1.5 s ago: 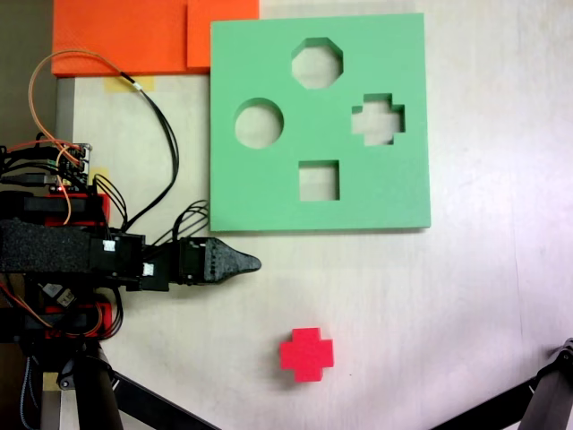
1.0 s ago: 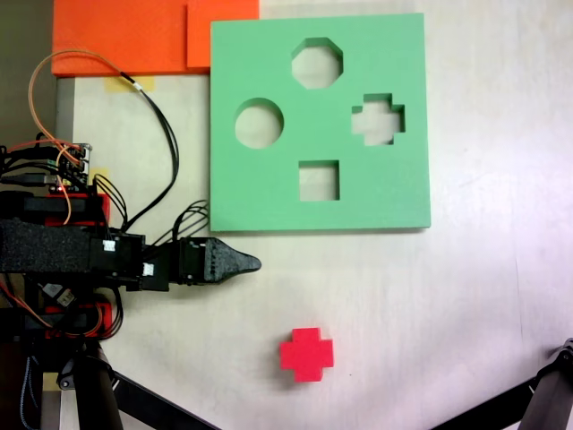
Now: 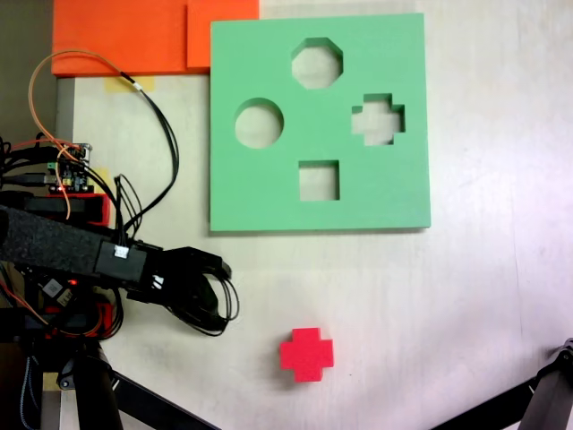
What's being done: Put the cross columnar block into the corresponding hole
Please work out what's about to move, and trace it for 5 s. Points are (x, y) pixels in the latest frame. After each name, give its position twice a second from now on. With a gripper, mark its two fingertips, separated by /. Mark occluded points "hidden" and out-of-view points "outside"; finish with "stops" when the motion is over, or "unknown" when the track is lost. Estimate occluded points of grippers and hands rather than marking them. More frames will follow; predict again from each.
black robot gripper: (220, 279)/(218, 326) (226, 289)/(220, 346) (231, 299)/(222, 366) (248, 305)/(240, 380) (280, 306)/(283, 386) (288, 308)/(295, 388) (290, 311)/(298, 390) (289, 318)/(295, 398) (301, 325)/(314, 403) (309, 326)/(322, 404) (313, 326)/(322, 404)

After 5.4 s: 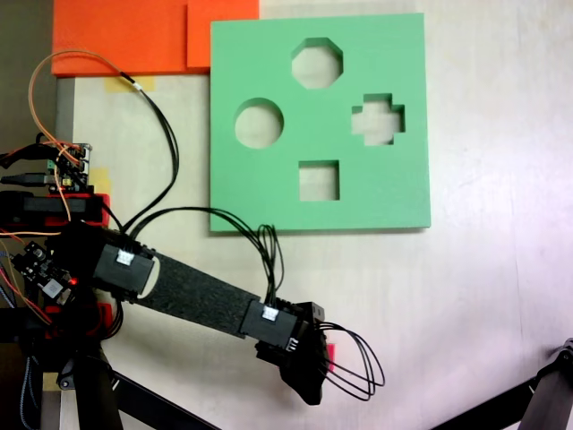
red cross-shaped block: (308, 356) (302, 348) (303, 347) (310, 348) (316, 347) (316, 341) (313, 338) (307, 339) (315, 341) (340, 319) (360, 259)
black robot gripper: (310, 326)/(315, 403) (290, 317)/(294, 393) (295, 317)/(299, 394) (304, 319)/(310, 398) (312, 318)/(312, 391) (313, 314)/(310, 377) (307, 308)/(303, 368) (305, 309)/(298, 366) (314, 310)/(305, 367) (337, 288)/(329, 347) (352, 230)/(353, 286)

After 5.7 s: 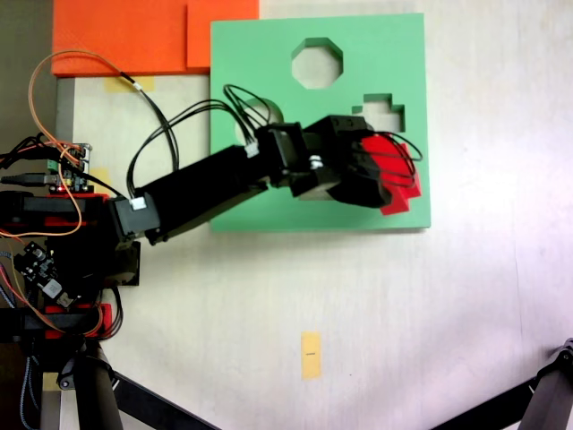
red cross-shaped block: (389, 175) (388, 154) (387, 133) (389, 115) (383, 103) (375, 103) (375, 105) (377, 104) (379, 104) (381, 104) (384, 103)
black robot gripper: (374, 149)/(386, 201) (374, 130)/(385, 181) (374, 111)/(384, 161) (377, 95)/(386, 144) (372, 86)/(379, 132) (366, 86)/(371, 132) (366, 88)/(371, 134) (368, 87)/(373, 133) (370, 87)/(375, 133) (373, 87)/(378, 133) (376, 87)/(381, 133)

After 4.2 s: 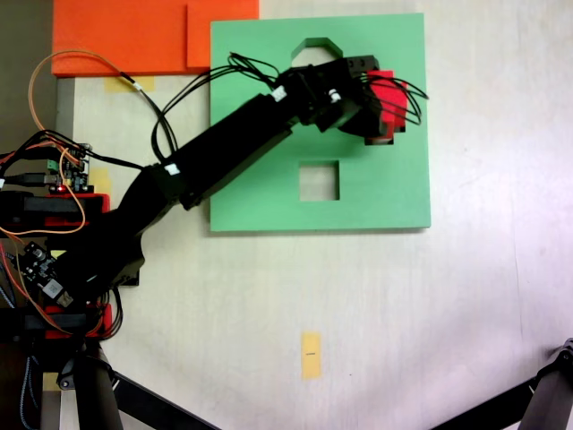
red cross-shaped block: (380, 104) (382, 103) (383, 103) (379, 108) (377, 114) (376, 114) (378, 117) (380, 120) (380, 120) (386, 121) (387, 122)
black robot gripper: (371, 87)/(376, 133) (374, 87)/(379, 133) (374, 86)/(380, 133) (365, 89)/(372, 137) (357, 93)/(365, 143) (358, 94)/(366, 144) (361, 98)/(370, 150) (363, 102)/(371, 169) (362, 101)/(370, 179) (373, 101)/(387, 177) (392, 101)/(411, 160)

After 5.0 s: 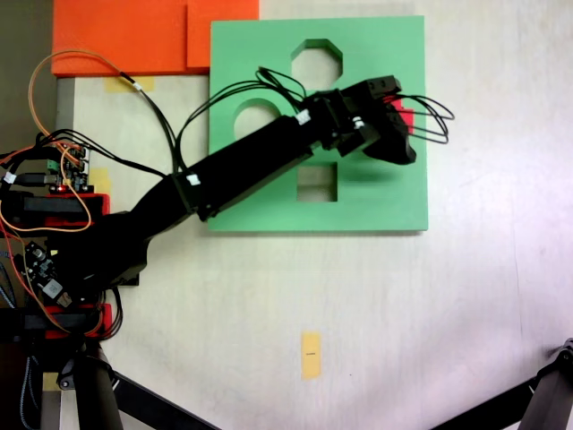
red cross-shaped block: (387, 122) (387, 121) (383, 118) (378, 114) stops
black robot gripper: (392, 101)/(411, 160) (393, 100)/(415, 154) (401, 144)/(419, 209) (407, 210)/(418, 285) (370, 207)/(386, 264) (285, 213)/(304, 256) (255, 244)/(264, 257) (255, 250)/(263, 247) stops

